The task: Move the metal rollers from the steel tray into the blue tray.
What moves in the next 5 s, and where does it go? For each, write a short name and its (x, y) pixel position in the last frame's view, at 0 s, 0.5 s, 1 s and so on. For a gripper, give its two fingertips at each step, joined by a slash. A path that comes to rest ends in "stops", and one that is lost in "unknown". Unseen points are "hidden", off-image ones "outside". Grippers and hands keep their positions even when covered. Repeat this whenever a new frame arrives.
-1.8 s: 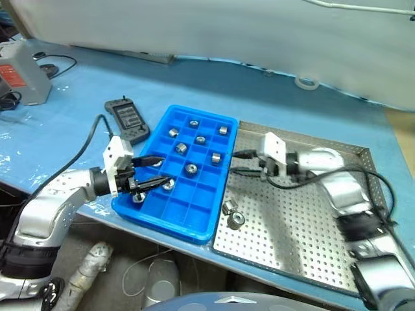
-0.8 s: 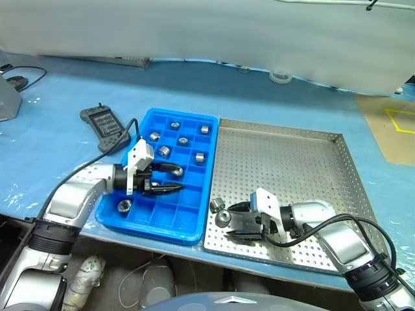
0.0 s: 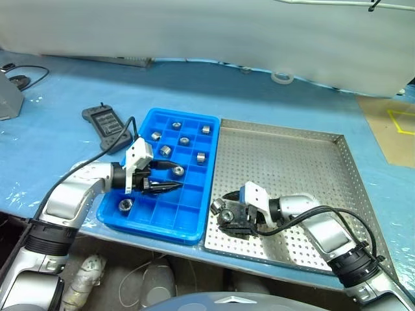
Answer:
metal roller: (226, 217) (229, 207) (232, 197) (235, 187) (242, 178) (236, 168) (231, 159) (229, 152) stops
metal roller: (218, 206) (217, 202) (220, 193) (223, 184) (228, 175) (222, 165) (216, 156) (215, 149) stops
left gripper: (180, 165)/(184, 185) (184, 165)/(188, 184) (187, 159)/(193, 178) (191, 153)/(197, 171) (196, 144)/(203, 161) (204, 145)/(212, 160) (213, 147)/(220, 160) stops
right gripper: (222, 197)/(218, 227) (228, 191)/(222, 214) (232, 185)/(227, 205) (235, 179)/(232, 196) (243, 172)/(239, 188) (238, 163)/(233, 179) (232, 155)/(227, 170) (231, 148)/(224, 162) stops

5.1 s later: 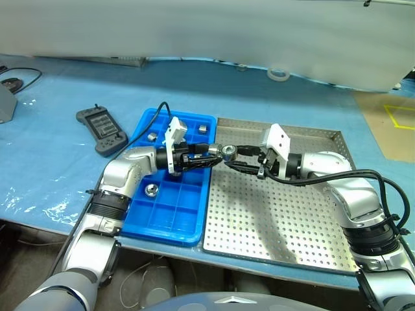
metal roller: (229, 153) (230, 152) (230, 151) (239, 158) (236, 147) (233, 140) (232, 138) stops
metal roller: (215, 150) (218, 148) (219, 148) (225, 162) (223, 154) (220, 148) (219, 146) (219, 145) stops
left gripper: (216, 147)/(223, 159) (217, 145)/(224, 153) (215, 143)/(222, 150) (201, 139)/(207, 148) (211, 144)/(217, 152) (217, 136)/(223, 144) (216, 132)/(226, 142) (218, 135)/(227, 144) (220, 137)/(228, 145) stops
right gripper: (231, 149)/(224, 163) (232, 149)/(225, 162) (233, 147)/(226, 161) (241, 155)/(233, 166) (239, 145)/(231, 156) (236, 138)/(227, 149) (235, 136)/(227, 147) stops

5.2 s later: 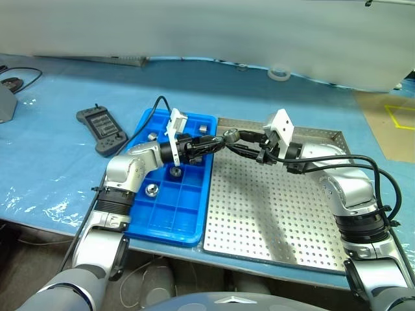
metal roller: (231, 136) (232, 138) (233, 141) (233, 143) (235, 148) (237, 153) (233, 154) (217, 168) (202, 187) (196, 196) (194, 197)
metal roller: (218, 143) (197, 134) (172, 124) (164, 136) (166, 184) (157, 210) (161, 214) (162, 210) (165, 211) stops
left gripper: (220, 138)/(226, 144) (200, 130)/(205, 136) (174, 119)/(179, 125) (167, 131)/(172, 139) (170, 178)/(173, 189) (162, 203)/(163, 217) (164, 204)/(164, 220) (155, 179)/(162, 200) (157, 160)/(167, 180) (161, 152)/(173, 171) (166, 143)/(180, 160)
right gripper: (234, 134)/(226, 145) (235, 136)/(227, 147) (235, 138)/(228, 150) (236, 140)/(229, 152) (238, 145)/(231, 156) (239, 151)/(233, 162) (236, 151)/(229, 164) (220, 165)/(214, 178) (204, 182)/(200, 197) (197, 185)/(195, 204) (208, 171)/(203, 192)

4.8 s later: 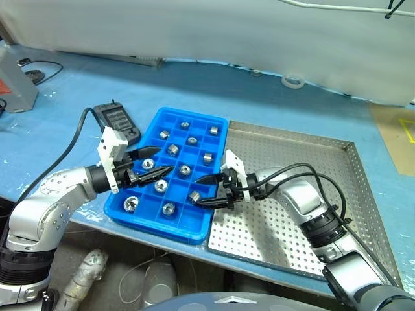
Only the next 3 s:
left gripper: (161, 148)/(174, 167) (174, 135)/(188, 150) (186, 122)/(202, 133) (188, 117)/(204, 128) (189, 118)/(206, 128) (186, 119)/(202, 129) (184, 119)/(200, 129)
right gripper: (195, 181)/(193, 203) (228, 158)/(218, 174) (261, 134)/(244, 145) (264, 126)/(246, 136) (260, 125)/(243, 135) (255, 124)/(238, 133) (253, 123)/(236, 133)

